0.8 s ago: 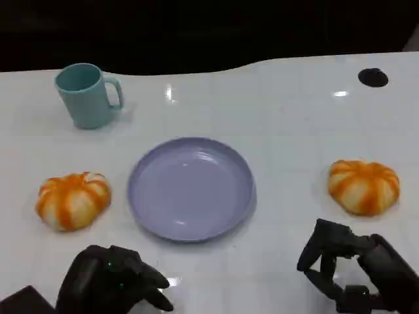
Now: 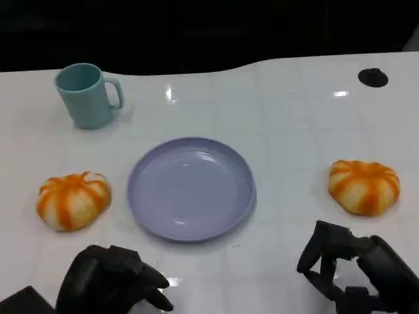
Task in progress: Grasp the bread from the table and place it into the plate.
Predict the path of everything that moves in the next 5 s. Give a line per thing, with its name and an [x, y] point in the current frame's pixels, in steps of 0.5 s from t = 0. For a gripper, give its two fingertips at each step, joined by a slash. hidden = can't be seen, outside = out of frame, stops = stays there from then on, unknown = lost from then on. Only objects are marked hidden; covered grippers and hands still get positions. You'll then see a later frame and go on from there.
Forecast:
orange striped bread bun: [363, 187] [363, 187] [363, 187] [363, 187] [363, 187] [363, 187] [363, 187] [363, 187] [362, 187] [360, 186] [352, 181]
right gripper: [305, 273]/[299, 271] [305, 267]/[294, 263] [308, 253]/[292, 230] [323, 237]/[303, 184] [342, 219]/[321, 153] [352, 215]/[327, 150] [356, 223]/[329, 160] [365, 229]/[340, 172] [363, 220]/[341, 175] [357, 208]/[339, 175] [346, 208]/[331, 181]

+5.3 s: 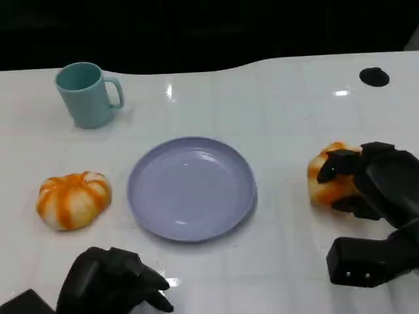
orange striped bread bun: [340, 175] [306, 167] [258, 168] [228, 181] [213, 199] stops
right gripper: [332, 205]/[319, 181] [299, 201]/[287, 179] [249, 202]/[237, 183] [221, 203]/[203, 176] [210, 208]/[183, 165] [227, 217]/[203, 165] [247, 227]/[225, 176] [278, 242]/[260, 230] [305, 268]/[295, 271] [307, 275]/[297, 279] [306, 270]/[296, 275]

